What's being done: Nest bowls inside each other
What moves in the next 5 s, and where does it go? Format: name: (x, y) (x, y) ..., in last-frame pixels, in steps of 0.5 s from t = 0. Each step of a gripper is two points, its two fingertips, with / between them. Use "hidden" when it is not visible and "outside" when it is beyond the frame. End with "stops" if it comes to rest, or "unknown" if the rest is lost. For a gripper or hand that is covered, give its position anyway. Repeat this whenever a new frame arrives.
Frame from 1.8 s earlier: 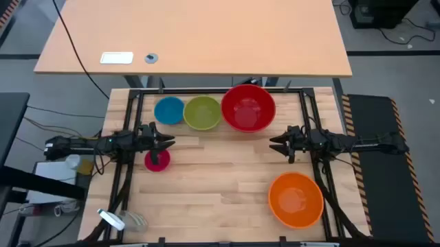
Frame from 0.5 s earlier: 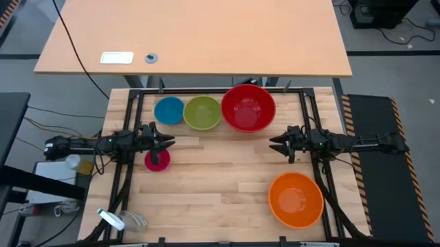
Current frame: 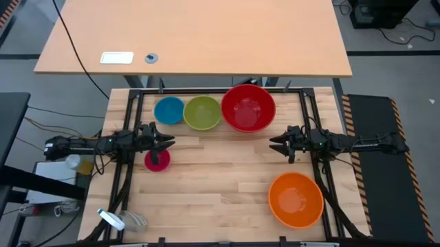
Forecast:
robot's left gripper: (175, 138)/(175, 142) (164, 122)/(163, 125) (156, 117)/(154, 119) (156, 107)/(155, 109) (171, 114)/(172, 118) (183, 107)/(184, 112) (198, 117)/(199, 122) (202, 118)/(202, 123) (200, 109)/(202, 115) (203, 111)/(206, 116) (204, 113)/(207, 118)
robot's right gripper: (269, 145)/(270, 140) (273, 127)/(274, 124) (288, 125)/(283, 122) (273, 128)/(270, 125) (262, 137)/(262, 132) (263, 126)/(262, 120) (262, 130)/(261, 124) (263, 155)/(262, 149) (279, 170)/(277, 160) (282, 171)/(277, 160) (290, 175)/(285, 165)

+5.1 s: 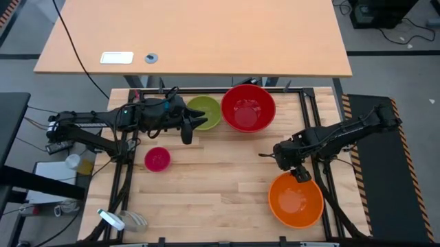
orange bowl: (296, 200) (296, 200) (296, 194) (281, 191) (260, 149) (245, 111) (250, 103) (250, 110) (255, 114) stops
red bowl: (248, 108) (248, 108) (248, 108) (248, 108) (248, 108) (248, 108) (249, 109) (252, 111) (256, 113) stops
robot's left gripper: (204, 113)/(207, 118) (204, 113)/(207, 118) (202, 108)/(205, 113) (197, 104)/(202, 111) (196, 104)/(200, 111) (196, 106)/(200, 112) (195, 107)/(200, 113) (194, 105)/(199, 111) (192, 111)/(197, 116) (194, 120)/(199, 125) (194, 122)/(199, 127)
robot's right gripper: (291, 176)/(287, 166) (294, 179)/(291, 170) (292, 173)/(292, 173) (282, 171)/(282, 171) (254, 145)/(254, 145) (261, 107)/(261, 107) (267, 105)/(267, 105) (263, 109)/(267, 109) (268, 100)/(275, 99) (260, 96)/(267, 92) (252, 111)/(257, 105)

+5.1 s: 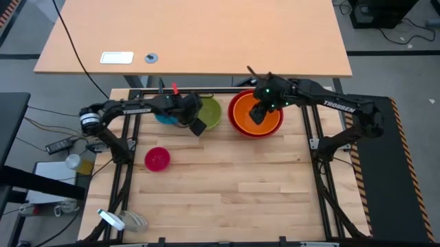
green bowl: (203, 113) (201, 121) (199, 129) (199, 129) (199, 129) (199, 129) (201, 128) (204, 126) (215, 122) (231, 117) (247, 112)
robot's left gripper: (193, 121)/(198, 125) (192, 128)/(196, 134) (192, 137)/(195, 143) (179, 131)/(185, 134) (176, 135)/(184, 136) (178, 132)/(185, 132) (180, 131)/(182, 131) (186, 127)/(186, 127) (197, 104)/(197, 104) (225, 91)/(225, 91) (238, 97)/(238, 97)
robot's right gripper: (250, 113)/(255, 107) (245, 118)/(250, 112) (246, 119)/(251, 113) (248, 115)/(253, 109) (247, 113)/(252, 107) (246, 113)/(252, 107) (246, 114)/(252, 107) (247, 114)/(252, 108) (251, 114)/(258, 108) (260, 110)/(267, 103) (259, 117)/(266, 111)

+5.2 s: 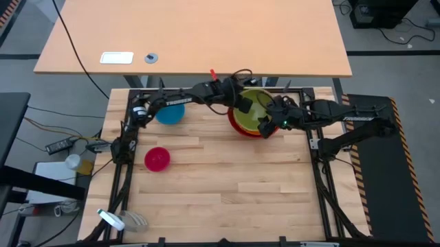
robot's left gripper: (241, 100)/(241, 100) (242, 103)/(242, 103) (238, 100)/(244, 103) (228, 96)/(233, 102) (226, 88)/(231, 95) (192, 92)/(198, 96) (159, 101)/(166, 102) (154, 103)/(161, 103) (155, 111)/(163, 112) (155, 114)/(162, 115) (164, 116)/(172, 118)
robot's right gripper: (259, 119)/(266, 113) (257, 122)/(264, 116) (257, 122)/(264, 116) (257, 121)/(264, 115) (260, 121)/(267, 116) (259, 120)/(266, 114) (248, 126)/(254, 120) (247, 128)/(253, 122) stops

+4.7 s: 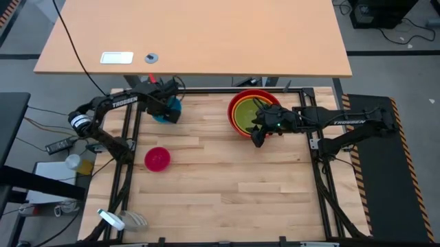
blue bowl: (166, 109) (166, 109) (166, 109) (165, 110) (165, 111) (165, 112) (166, 113) (168, 112) (168, 111) (170, 111) (179, 114)
robot's left gripper: (159, 116)/(166, 119) (166, 111)/(172, 111) (158, 121)/(163, 118) (152, 119)/(156, 115) (157, 121)/(161, 118) (159, 118)/(164, 116) (148, 125)/(153, 121) (153, 121)/(157, 118) (152, 121)/(158, 117) (159, 122)/(163, 119) (166, 120)/(166, 120)

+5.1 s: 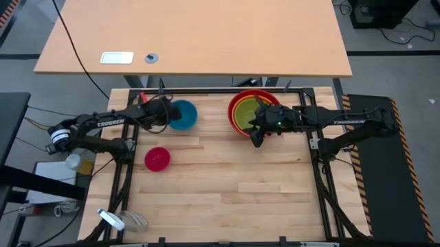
blue bowl: (181, 115) (199, 106) (214, 106) (221, 106) (226, 106) (232, 115) (243, 115) (253, 116) stops
robot's left gripper: (170, 118)/(170, 118) (188, 106)/(188, 106) (203, 106)/(203, 106) (207, 105)/(207, 105) (213, 108)/(214, 107) (217, 108)/(224, 108) (218, 110)/(226, 111) (218, 113)/(225, 117) (215, 127)/(222, 133) (195, 133)/(201, 141) (169, 143)/(173, 152)
robot's right gripper: (244, 130)/(249, 123) (240, 121)/(245, 116) (232, 112)/(238, 108) (235, 107)/(241, 103) (239, 103)/(241, 102) (244, 106)/(245, 106) (255, 107)/(255, 106) (265, 107)/(266, 107) (264, 114)/(266, 113) (267, 113)/(274, 109) (257, 102)/(264, 97)

